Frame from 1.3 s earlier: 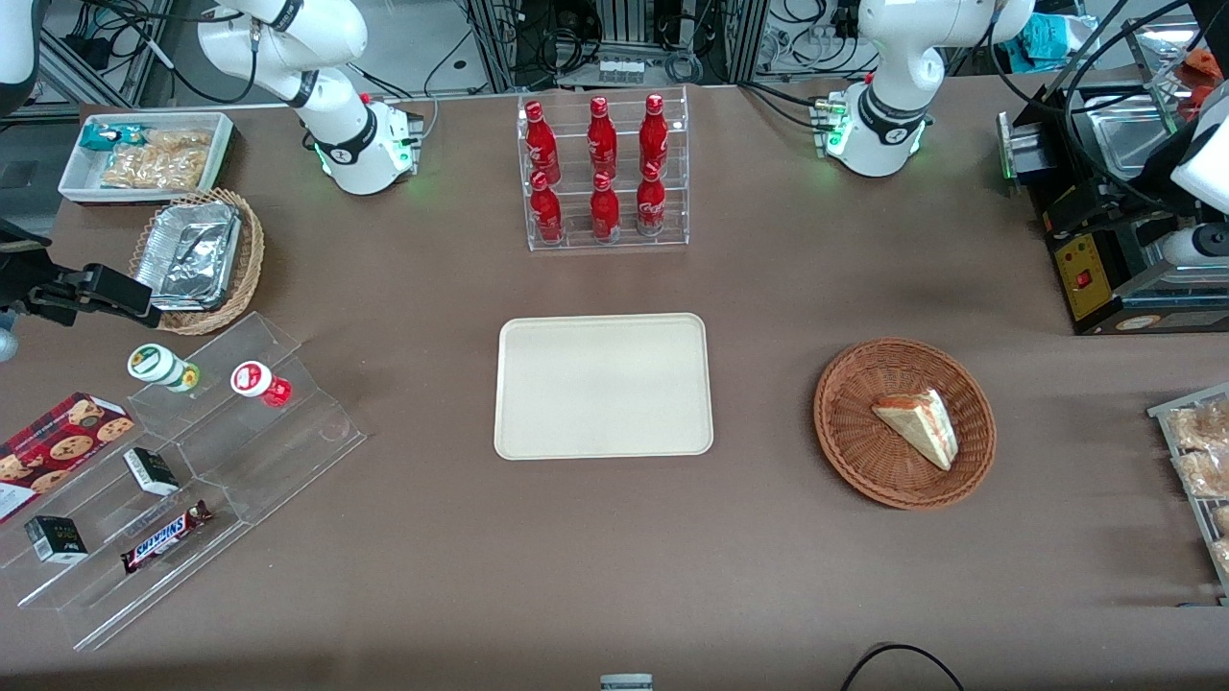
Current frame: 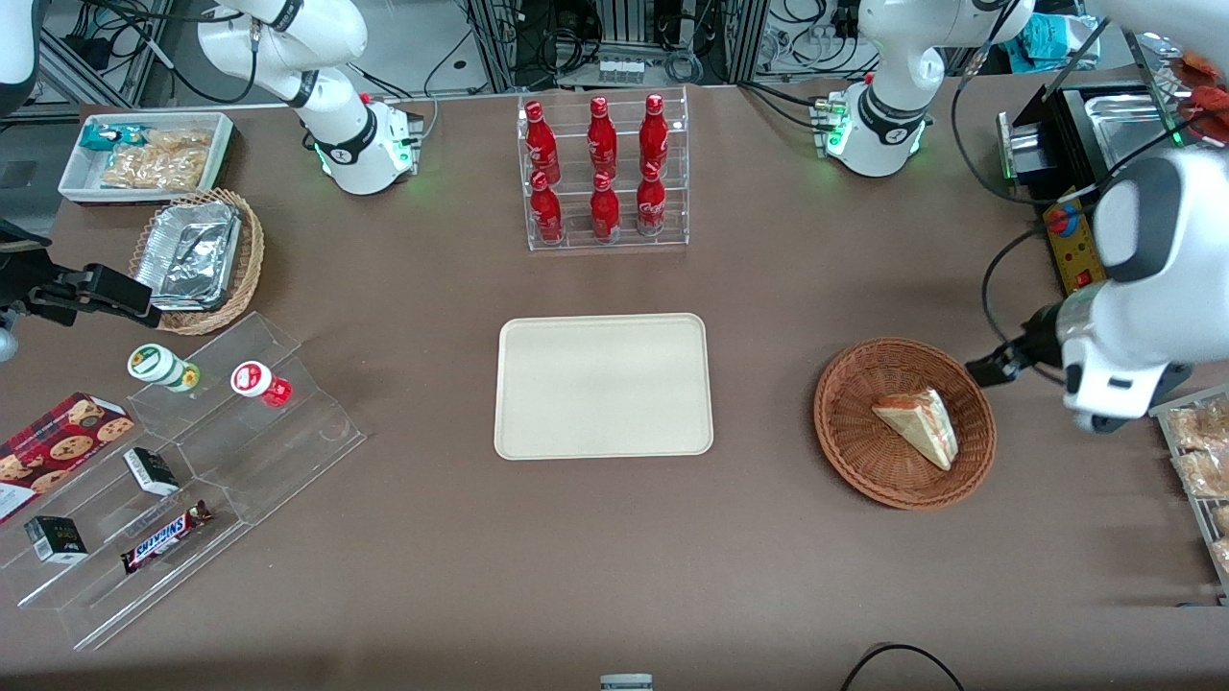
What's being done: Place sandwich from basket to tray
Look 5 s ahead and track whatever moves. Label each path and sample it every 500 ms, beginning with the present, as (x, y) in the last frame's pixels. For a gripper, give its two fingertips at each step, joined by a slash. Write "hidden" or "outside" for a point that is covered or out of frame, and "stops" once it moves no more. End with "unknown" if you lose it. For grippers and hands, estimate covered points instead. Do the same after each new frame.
triangular sandwich: (920, 424) (920, 424) (920, 424) (909, 421) (816, 413) (724, 404) (642, 397) (613, 397) stops
gripper: (971, 371)/(1022, 333) (928, 422)/(964, 380) (910, 422)/(939, 381) (913, 419)/(927, 397) (859, 416)/(871, 403) (719, 383)/(730, 379) (631, 363)/(642, 361) (609, 377)/(622, 375) (595, 383)/(623, 380) (657, 386)/(719, 376) (794, 366)/(863, 354)

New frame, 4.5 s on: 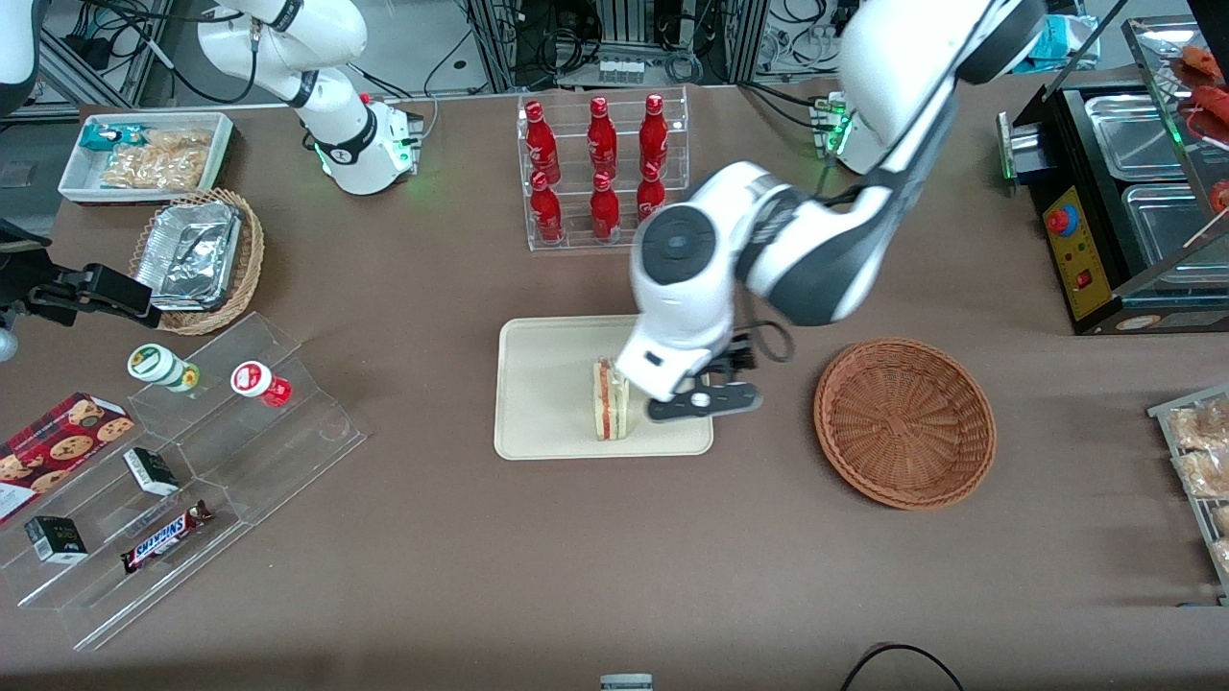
gripper: (667, 386)/(730, 375) (803, 361)/(872, 349) (884, 312)/(957, 297) (970, 293)/(1049, 280) (1027, 280)/(1107, 271) (1039, 279)/(1122, 269) (1045, 269)/(1129, 259) (1055, 275)/(1138, 263) (1048, 275)/(1131, 263) stops

